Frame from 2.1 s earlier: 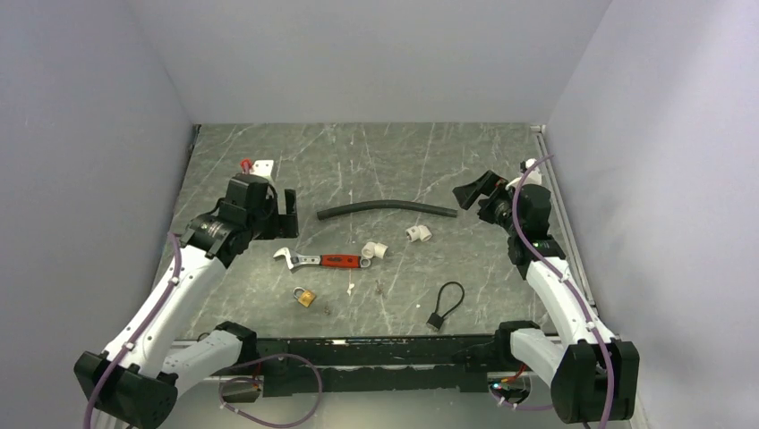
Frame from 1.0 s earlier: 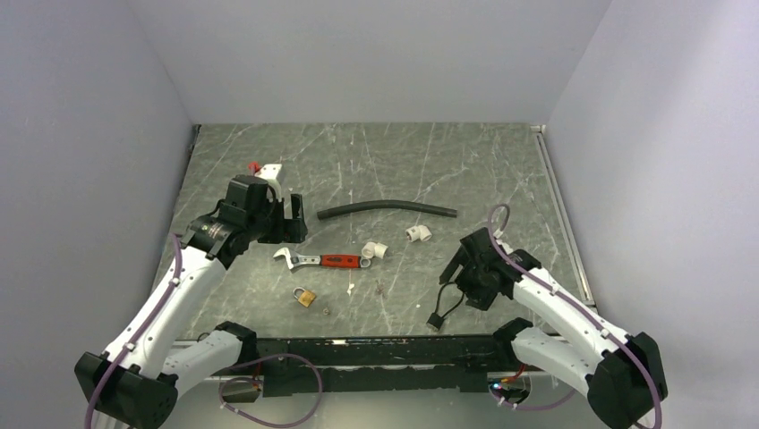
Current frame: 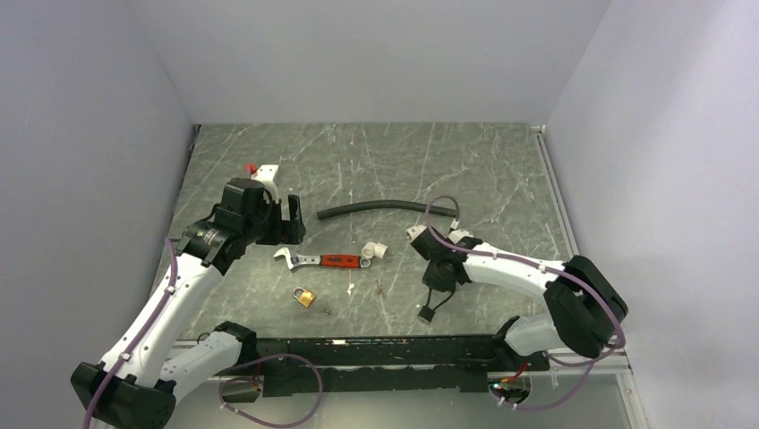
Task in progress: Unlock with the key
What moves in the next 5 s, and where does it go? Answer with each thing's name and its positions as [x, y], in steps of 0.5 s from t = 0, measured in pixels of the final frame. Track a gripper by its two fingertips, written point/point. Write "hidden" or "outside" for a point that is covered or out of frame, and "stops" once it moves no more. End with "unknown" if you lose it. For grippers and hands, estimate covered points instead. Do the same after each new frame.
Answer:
black cable padlock: [438, 299] [414, 255] [409, 245] stops
small keys on a ring: [379, 288] [379, 288] [379, 288] [379, 288] [379, 288] hidden hidden hidden hidden hidden [376, 241]
white pipe elbow: [417, 233] hidden hidden [403, 205] stops
robot's left gripper: [270, 229]/[303, 230] [270, 229]/[303, 230] [280, 234]/[311, 235] [317, 252]/[342, 257] [361, 277]/[380, 283] [371, 286]/[384, 292] [375, 282]/[387, 285] [380, 286]/[380, 286] [384, 281]/[384, 281] [379, 270]/[379, 270] [375, 231]/[375, 231]
robot's right gripper: [433, 285]/[433, 285] [405, 245]/[406, 245] [400, 244]/[414, 240] [395, 261]/[415, 258] [436, 257]/[457, 262] [443, 256]/[464, 263] [443, 257]/[464, 263] [442, 257]/[463, 263] [434, 255]/[455, 260] [415, 265]/[433, 265] [391, 264]/[401, 253]

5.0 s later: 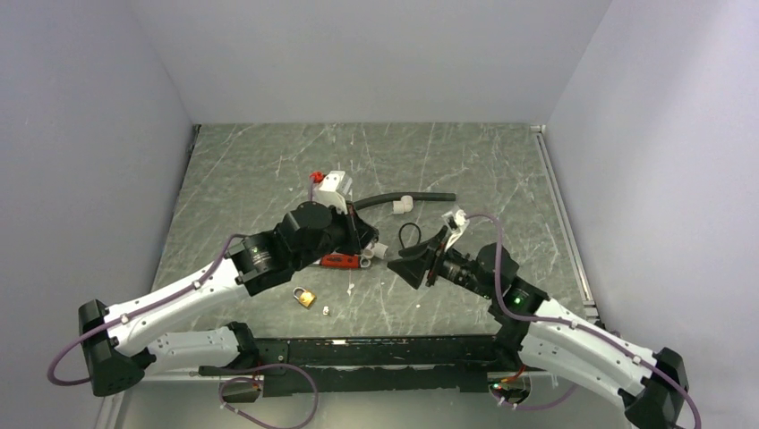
small keys on a ring: [376, 241] [380, 238] [383, 235] [384, 233] [384, 234] [371, 262] [365, 275] hidden hidden hidden hidden
robot's left gripper: [376, 230]/[376, 230] [378, 226]/[378, 226] [382, 222]/[382, 222] [384, 222]/[384, 222] [385, 223]/[385, 223] [386, 222]/[386, 222] [347, 254]/[373, 257] [349, 263]/[359, 267] [358, 267]/[366, 271] [362, 272]/[370, 276] [367, 274]/[367, 274]
robot's right gripper: [388, 263]/[398, 252] [382, 241]/[391, 233] [381, 236]/[389, 231] [381, 234]/[387, 230] [383, 231]/[387, 228] [385, 226]/[385, 226] [406, 233]/[422, 234] [420, 236]/[437, 238] stops

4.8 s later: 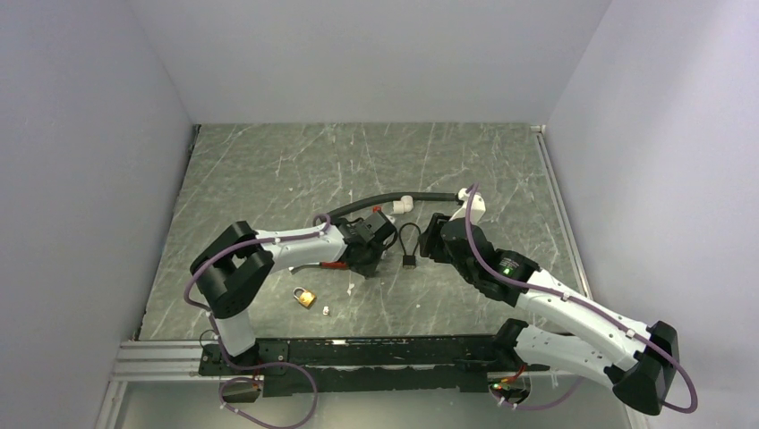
small keys on a ring: hidden hidden [369, 245] [375, 239] [378, 237] [381, 237] stops
robot's left gripper: [366, 274]/[367, 274] [370, 262]/[370, 262] [367, 240]/[367, 240] [372, 236]/[372, 236] [375, 238]/[375, 238] [376, 237]/[376, 237] [377, 238]/[377, 238] [374, 237]/[381, 240] [366, 234]/[377, 239] [374, 241]/[382, 252] [380, 248]/[385, 263]
robot's right gripper: [420, 237]/[437, 239] [418, 240]/[435, 242] [398, 244]/[409, 245] [379, 237]/[387, 239] [380, 228]/[386, 230] stops

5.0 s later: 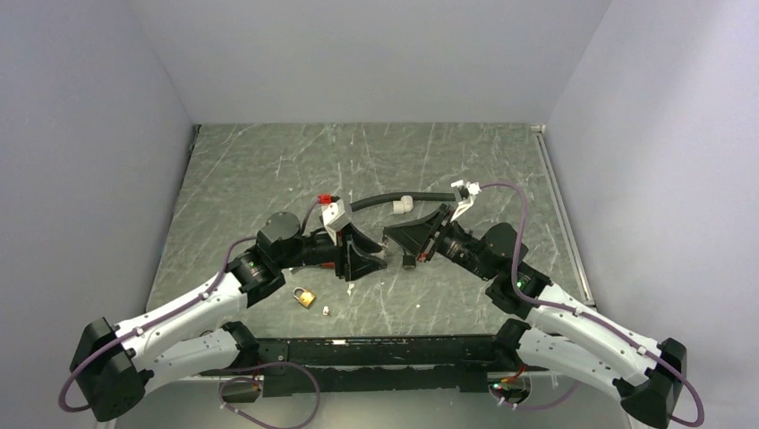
small keys on a ring: [385, 241] [383, 243] [382, 245] [377, 251] [374, 254] hidden [357, 295] hidden hidden hidden [358, 275]
robot's left gripper: [381, 248]/[386, 263] [386, 248]/[388, 258] [386, 254]/[386, 254] [379, 253]/[379, 253] [371, 245]/[371, 245] [343, 262]/[343, 262] [348, 300]/[348, 300] [349, 301]/[349, 301] [345, 302]/[346, 303] [338, 278]/[354, 297] [340, 268]/[353, 275]
robot's right gripper: [385, 228]/[385, 228] [380, 230]/[380, 230] [380, 230]/[380, 230] [385, 233]/[386, 233] [388, 236]/[406, 221] [373, 291]/[374, 263] [359, 307]/[356, 286] [351, 298]/[351, 287] [347, 297]/[347, 297] [350, 294]/[350, 294] [360, 275]/[360, 275]

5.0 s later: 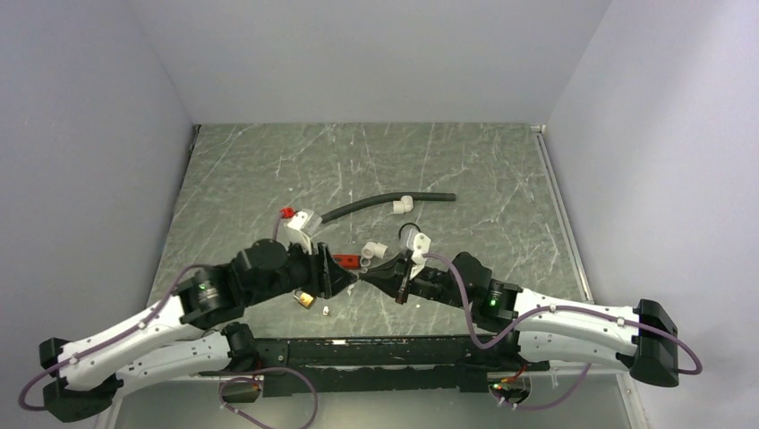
small keys on a ring: [358, 275] [359, 271] [359, 268] [361, 265] [361, 265] [359, 265] [353, 261] [348, 261] [351, 275] [353, 280] [352, 282]
robot's left gripper: [343, 270]/[355, 275] [338, 261]/[342, 258] [350, 260]/[352, 256] [358, 259]/[359, 257] [360, 259]/[360, 258] [359, 257]/[359, 257] [354, 259]/[354, 259] [344, 252]/[344, 252] [352, 265]/[352, 265] [354, 272]/[354, 272] [356, 271]/[356, 271]
robot's right gripper: [360, 274]/[360, 274] [359, 272]/[359, 272] [360, 269]/[360, 268] [361, 267]/[361, 266] [361, 266]/[361, 266] [361, 264]/[362, 264] [359, 274]/[363, 264] [366, 304]/[368, 276] [359, 283]/[364, 264] [354, 283]/[357, 268] [351, 285]/[353, 274]

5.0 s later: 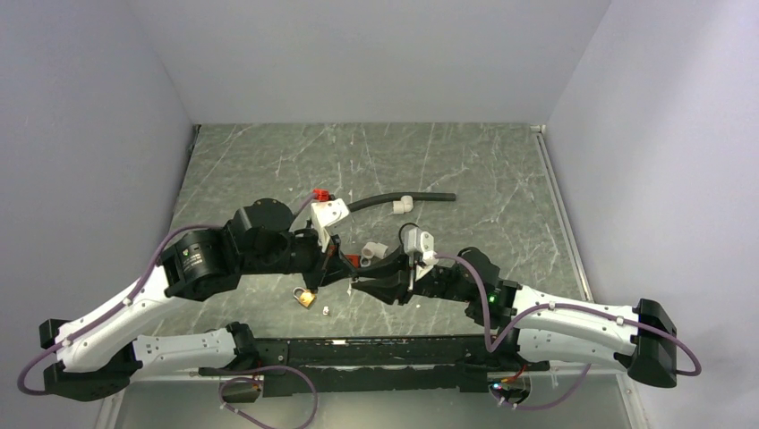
small keys on a ring: [352, 282] [353, 283] [353, 286] [352, 289] [352, 291] [350, 287] [380, 262] [450, 227] [470, 220] stops
robot's left gripper: [356, 271]/[356, 271] [356, 272]/[356, 272] [355, 276]/[355, 276] [354, 278]/[354, 278] [355, 279]/[355, 279] [354, 280]/[354, 280] [338, 245]/[359, 278] [374, 249]/[402, 262] [392, 249]/[416, 255] [398, 256]/[415, 259] [402, 261]/[413, 263]
robot's right gripper: [351, 285]/[353, 274] [351, 290]/[352, 279] [352, 292]/[352, 283] [349, 292]/[349, 286] [349, 293]/[349, 286] [348, 289]/[348, 288] [369, 259]/[370, 259] [461, 222]/[461, 222] [470, 223]/[471, 223] [468, 228]/[469, 228] [465, 229]/[466, 229]

